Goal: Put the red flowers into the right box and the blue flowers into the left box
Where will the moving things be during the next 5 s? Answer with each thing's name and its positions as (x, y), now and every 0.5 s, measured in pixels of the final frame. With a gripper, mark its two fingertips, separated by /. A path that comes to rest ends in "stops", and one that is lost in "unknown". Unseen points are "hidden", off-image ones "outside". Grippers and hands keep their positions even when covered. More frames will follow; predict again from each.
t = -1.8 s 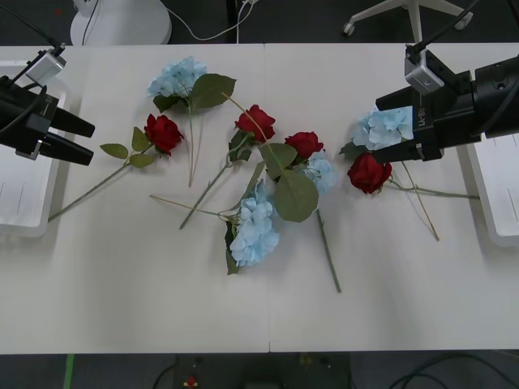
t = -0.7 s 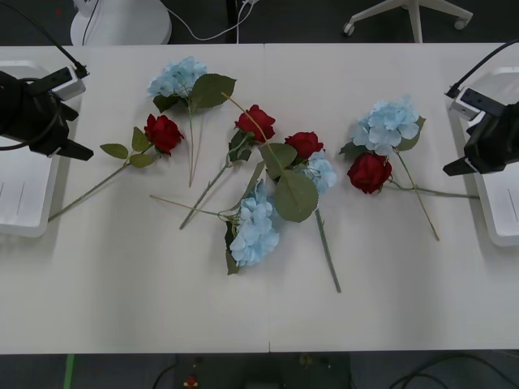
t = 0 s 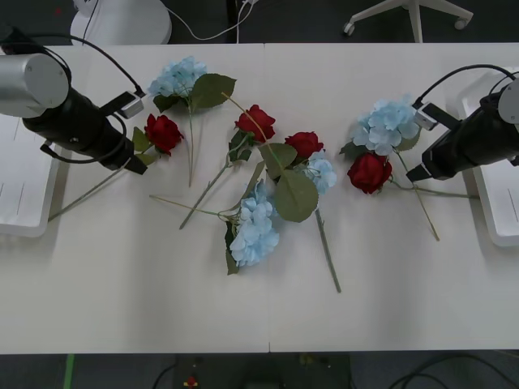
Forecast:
red rose with leaves: (133, 157) (133, 157) (133, 157) (133, 158) (135, 159) (142, 146) (146, 138) (153, 128) (156, 102) (162, 76) (214, 60)
blue hydrangea: (391, 148) (390, 148) (389, 150) (381, 126) (333, 53) (270, 29) (240, 18) (237, 17) (253, 36) (327, 83) (391, 119)
robot's left gripper: (143, 168)/(117, 147) (128, 157)/(102, 129) (134, 176)/(109, 149) (139, 185)/(113, 160) (132, 170)/(126, 164) (131, 162)/(131, 162) (135, 144)/(134, 144) (148, 145)/(148, 145) (153, 133)/(153, 133) (161, 96)/(161, 96) (217, 68)/(217, 68)
robot's right gripper: (411, 175)/(435, 152) (394, 177)/(419, 157) (394, 170)/(405, 162) (396, 159)/(396, 159) (341, 82)/(341, 82) (275, 57)/(275, 57) (240, 50)/(240, 50) (240, 50)/(240, 50) (242, 53)/(242, 53) (342, 111)/(342, 111) (400, 142)/(400, 142)

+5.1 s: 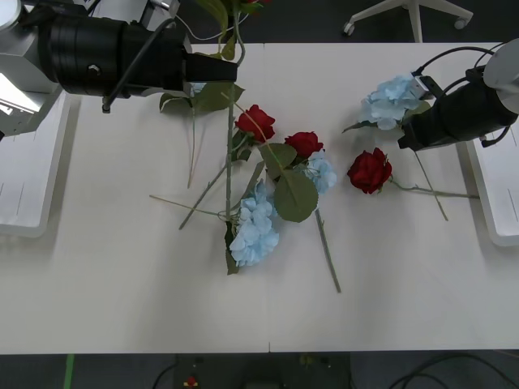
red rose with leaves: (230, 57) (249, 69) (250, 68) (250, 68) (250, 68) (250, 68) (250, 68) (250, 68) (250, 68) (251, 74) (262, 82)
blue hydrangea: (398, 124) (399, 139) stops
robot's left gripper: (237, 71)/(237, 71) (255, 86)/(255, 86) (256, 84)/(256, 84) (256, 84)/(256, 84) (256, 84)/(256, 84) (256, 84)/(256, 84) (256, 84)/(256, 84) (256, 84)/(256, 84) (256, 84)/(256, 84) (259, 82)/(253, 85) (260, 81)/(253, 86)
robot's right gripper: (401, 143)/(405, 143) (381, 142)/(408, 140) (350, 130)/(359, 129) (332, 183)/(331, 183) (294, 196)/(290, 197) (247, 173)/(249, 176) (230, 163)/(238, 167) (224, 153)/(230, 155) (226, 151)/(227, 151) (226, 152)/(226, 152) (243, 151)/(243, 151)

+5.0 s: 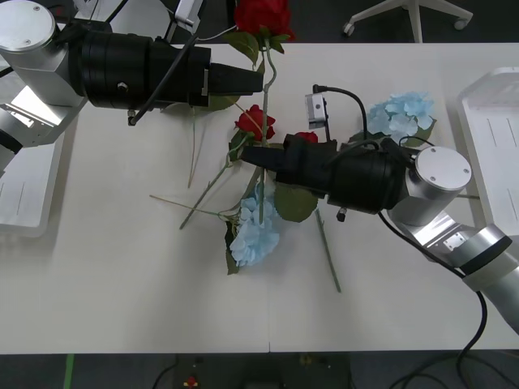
red rose with leaves: (262, 82) (375, 78) (495, 97) (503, 108) (512, 120) (512, 130) (509, 135) hidden hidden (509, 135) (509, 135)
blue hydrangea: (196, 104) (196, 104) (196, 104) (196, 104) (196, 104) (196, 104) (196, 104) (196, 105) (197, 78) (162, 32) (6, 18)
robot's left gripper: (260, 81)/(253, 86) (229, 91)/(215, 90) (222, 119)/(194, 131) (206, 108)/(174, 123) (211, 122)/(173, 132) (209, 135)/(170, 138) (208, 138)/(172, 139) (197, 153)/(179, 151) (199, 142)/(199, 142) (164, 92)/(164, 92) outside
robot's right gripper: (243, 151)/(243, 151) (380, 141)/(381, 141) outside outside outside outside (491, 158)/outside (417, 162)/(457, 153) (392, 164)/(430, 161) (385, 168)/(420, 165) (399, 169)/(402, 169)

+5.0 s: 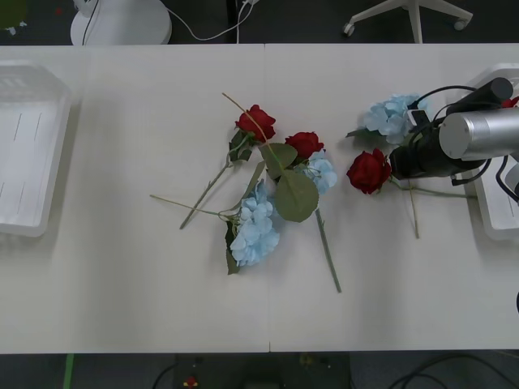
blue hydrangea: (396, 142) (387, 99) (305, 67) (223, 35) (178, 20) (158, 15) (146, 12) (146, 12) (146, 12) (124, 20) (68, 42)
blue hydrangea: (6, 18) hidden hidden (3, 139) (3, 139) (3, 139) (3, 139) (3, 139) hidden hidden hidden
robot's left gripper: outside outside outside outside outside (44, 95)/(61, 84) (121, 109)/(129, 101) (166, 105)/(171, 98) (179, 103)/(180, 102) (180, 104)/(180, 103) (171, 100)/(171, 100)
robot's right gripper: (399, 169)/(402, 169) (385, 131)/(386, 131) (314, 65)/(314, 65) (212, 45)/(212, 45) (148, 35)/(148, 35) (134, 32)/(135, 32) (134, 31)/(135, 31) (134, 31)/(135, 31) (134, 31)/(135, 31) (130, 29)/(141, 27) (114, 17)/(161, 15)

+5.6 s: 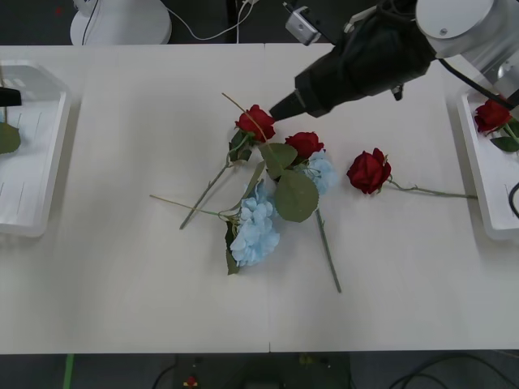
blue hydrangea: (2, 69) hidden hidden hidden hidden (16, 144) stops
red rose with bare stem: (394, 177) (394, 177) (394, 177) (394, 177) (394, 177) (394, 177) (394, 176) (414, 160) (462, 123) (511, 86) hidden
robot's left gripper: (21, 97)/(20, 97) outside outside outside outside outside (7, 108)/outside (84, 94)/(72, 113) (117, 122)/(91, 120) (135, 80)/(96, 78) (153, 132)/(126, 109)
robot's right gripper: (272, 111)/(297, 90) (392, 153)/(405, 115) (421, 182)/(422, 140) (413, 192)/(418, 154) (398, 198)/(406, 162) (399, 188)/(402, 174) (394, 187)/(396, 179) (394, 183)/(394, 182) (428, 137)/(428, 137) outside outside

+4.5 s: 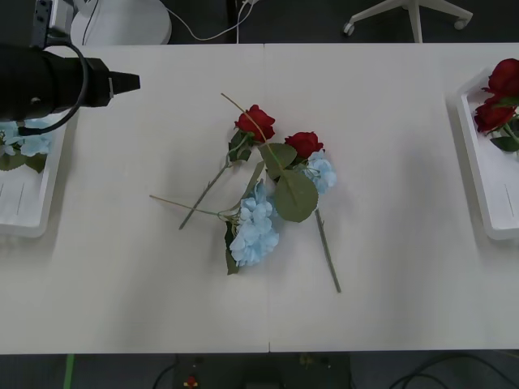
blue hydrangea: (238, 220) (238, 220) (238, 220) (238, 220) (238, 220) (238, 220) (240, 220) (245, 222) (249, 224) (173, 143) (47, 50)
blue hydrangea: (292, 169) (292, 169) (292, 169) (292, 169) (292, 169) (292, 169) (293, 168) (294, 166) (296, 165) (278, 173) (265, 180)
robot's left gripper: (135, 80)/(96, 78) (153, 132)/(126, 109) (83, 160)/(85, 113) (128, 166)/(145, 122) (147, 180)/(162, 138) (160, 207)/(182, 167) (190, 230)/(213, 193) (202, 222)/(213, 203) (217, 214)/(218, 214) (175, 167)/(175, 166) (23, 95)/(23, 95)
robot's right gripper: outside outside outside outside (496, 108)/outside (444, 95)/(481, 80) (414, 91)/(447, 77) (394, 86)/(430, 87) (394, 93)/(431, 105) (383, 96)/(408, 140) (347, 106)/(357, 150)

